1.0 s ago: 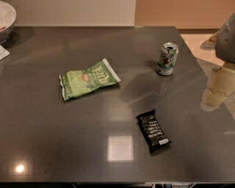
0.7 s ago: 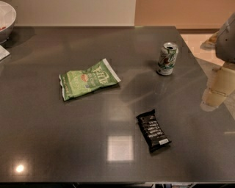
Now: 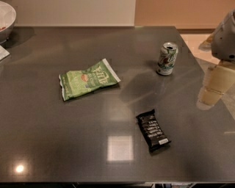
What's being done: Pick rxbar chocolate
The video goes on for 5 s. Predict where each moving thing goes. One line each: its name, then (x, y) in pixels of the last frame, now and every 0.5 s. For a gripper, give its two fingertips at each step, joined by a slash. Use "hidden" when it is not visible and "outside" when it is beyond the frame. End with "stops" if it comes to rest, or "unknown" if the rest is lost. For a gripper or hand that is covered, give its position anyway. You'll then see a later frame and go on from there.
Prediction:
black chocolate RXBAR: (153, 131) (153, 131) (153, 131) (153, 131) (153, 131) (153, 131) (153, 132) (154, 134) (154, 136) (157, 128) (162, 117)
robot gripper: (203, 106)/(202, 48) (173, 108)/(179, 58) (144, 119)/(161, 76) (135, 127)/(163, 92) (128, 136)/(163, 105) (125, 145)/(162, 114) (131, 146)/(161, 120) (140, 144)/(159, 126) (150, 141)/(158, 131) (152, 133)/(160, 124) (157, 122)/(165, 113)

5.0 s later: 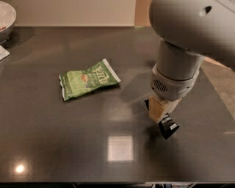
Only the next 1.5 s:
black chocolate RXBAR: (162, 117) (166, 104) (164, 91) (158, 110)
robot gripper: (157, 122)/(165, 113) (163, 107)/(170, 100) (167, 92)/(172, 87) (165, 88)/(169, 84)

